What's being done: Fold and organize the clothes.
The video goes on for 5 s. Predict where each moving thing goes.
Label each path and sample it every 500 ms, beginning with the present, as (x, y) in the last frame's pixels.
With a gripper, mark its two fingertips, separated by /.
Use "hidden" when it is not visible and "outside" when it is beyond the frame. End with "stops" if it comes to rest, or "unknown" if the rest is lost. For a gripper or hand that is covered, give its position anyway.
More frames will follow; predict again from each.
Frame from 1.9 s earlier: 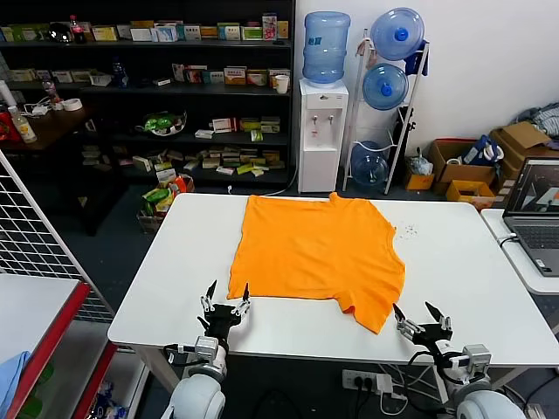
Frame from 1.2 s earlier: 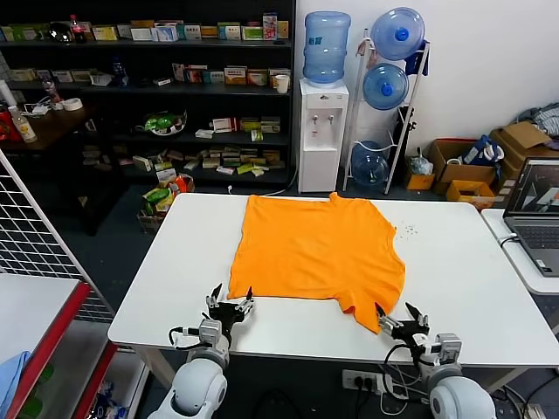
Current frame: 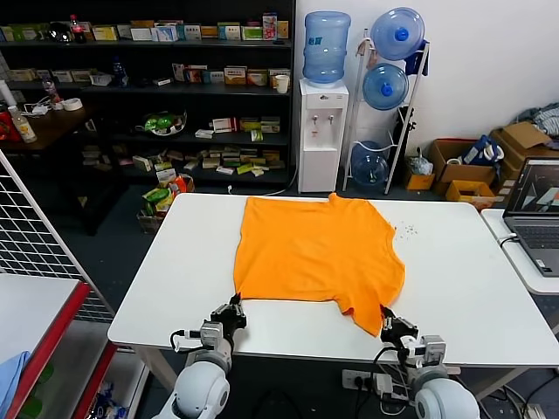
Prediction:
orange T-shirt: (321, 255) (323, 264) (325, 273) (325, 267) (324, 261) (324, 257) (324, 257) (325, 258) (332, 261) (334, 263) (335, 268)
robot's left gripper: (237, 293)/(239, 293) (233, 296)/(235, 296) (230, 299)/(232, 300) (237, 284)/(239, 284) (247, 270)/(249, 271) (232, 271)/(248, 276) (219, 277)/(249, 285) (228, 282)/(244, 286) (240, 292)/(242, 293) (240, 287)/(247, 288) (245, 293)/(262, 296)
robot's right gripper: (387, 307)/(384, 307) (407, 320)/(404, 320) (413, 313)/(410, 313) (410, 281)/(408, 282) (401, 265)/(398, 265) (411, 272)/(392, 276) (423, 293)/(391, 298) (411, 302)/(396, 304) (411, 307)/(408, 308) stops

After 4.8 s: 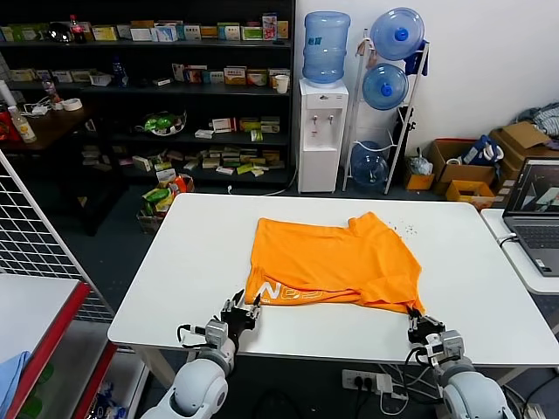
orange T-shirt: (335, 264) (335, 274) (334, 284) (334, 290) (334, 292) (334, 292) (334, 292) (333, 292) (329, 292) (327, 292) (327, 297)
robot's left gripper: (243, 291)/(261, 294) (247, 298)/(254, 300) (241, 308)/(242, 308) (237, 324)/(242, 326) (229, 309)/(255, 317) (241, 268)/(272, 277) (251, 240)/(279, 246) (246, 236)/(272, 241) (246, 245)/(263, 248) (253, 252)/(256, 253) (250, 247)/(251, 248)
robot's right gripper: (412, 309)/(409, 309) (412, 309)/(409, 310) (417, 319)/(414, 320) (423, 337)/(416, 339) (435, 319)/(407, 325) (431, 273)/(399, 277) (418, 248)/(390, 249) (404, 247)/(378, 246) (390, 250)/(376, 249) (382, 248)/(380, 247) (392, 246)/(390, 246)

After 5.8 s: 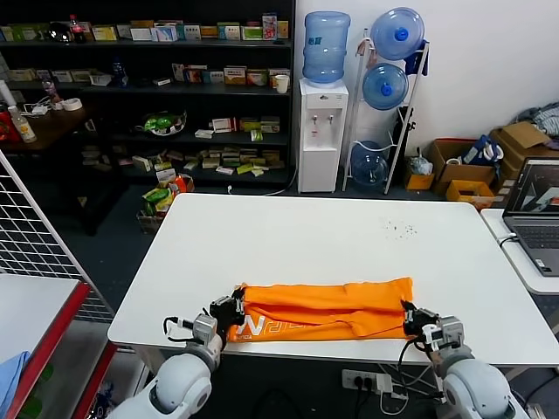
orange T-shirt: (325, 312) (326, 312) (327, 312) (328, 312) (307, 307) (262, 295) (259, 292) (277, 294) (289, 295) stops
robot's left gripper: (243, 284)/(245, 285) (241, 289)/(257, 293) (230, 302)/(258, 306) (242, 306)/(252, 308) (231, 298)/(234, 298) (166, 273)/(169, 273) (210, 275)/(213, 275) (282, 276)/(285, 276) (310, 276)/(327, 276) (284, 272)/(315, 277) (247, 276)/(274, 283)
robot's right gripper: (406, 302)/(403, 302) (417, 311)/(399, 314) (424, 317)/(390, 323) (422, 320)/(387, 326) (419, 311)/(384, 317) (417, 298)/(382, 304) (418, 296)/(382, 302) (419, 292)/(384, 298) (418, 290)/(383, 295) (419, 288)/(384, 294) (415, 293)/(382, 300)

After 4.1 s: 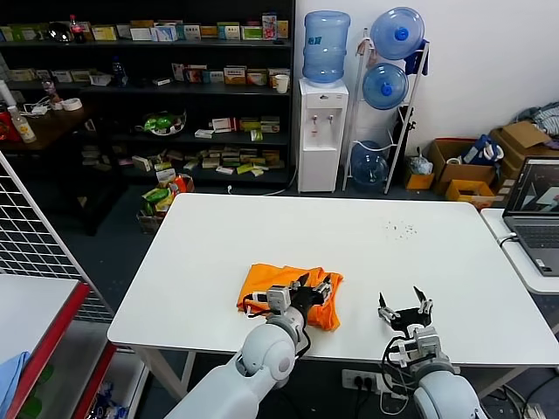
orange T-shirt: (292, 295) (292, 295) (292, 295) (292, 296) (293, 297) (249, 291) (194, 283) (123, 265) (115, 259) (143, 266) (189, 275)
robot's left gripper: (310, 276)/(331, 276) (275, 273)/(305, 278) (245, 277)/(271, 284) (245, 281)/(270, 285) (253, 285)/(265, 288) (253, 284)/(255, 284) (187, 284)/(189, 284) (100, 253)/(102, 254) (86, 235)/(89, 236) (141, 253)/(144, 254) (208, 276)/(211, 277)
robot's right gripper: (417, 289)/(383, 295) (418, 289)/(384, 295) (415, 294)/(382, 301) (416, 294)/(382, 301) (413, 290)/(380, 297) (409, 288)/(376, 295) (400, 279)/(367, 288) (391, 272)/(358, 281) (391, 272)/(359, 280) (396, 276)/(364, 284) (403, 281)/(370, 290)

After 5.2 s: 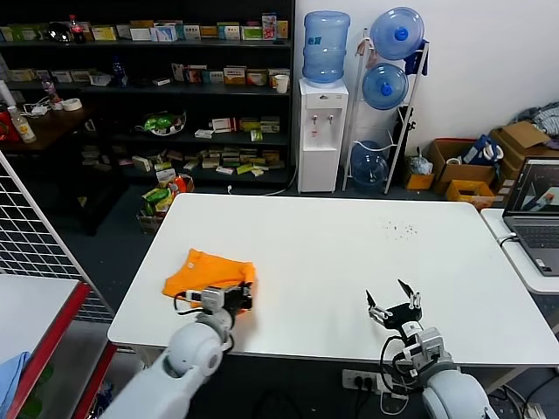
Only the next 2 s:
orange T-shirt: (211, 279) (261, 273) (268, 273) (274, 273) (274, 273)
robot's left gripper: (239, 281)/(242, 281) (297, 268)/(299, 268) (306, 255)/(323, 252) (253, 265)/(285, 270) (210, 270)/(243, 278)
robot's right gripper: (402, 282)/(369, 292) (415, 281)/(382, 290) (417, 279)/(384, 287) (425, 272)/(391, 278) (432, 276)/(398, 279)

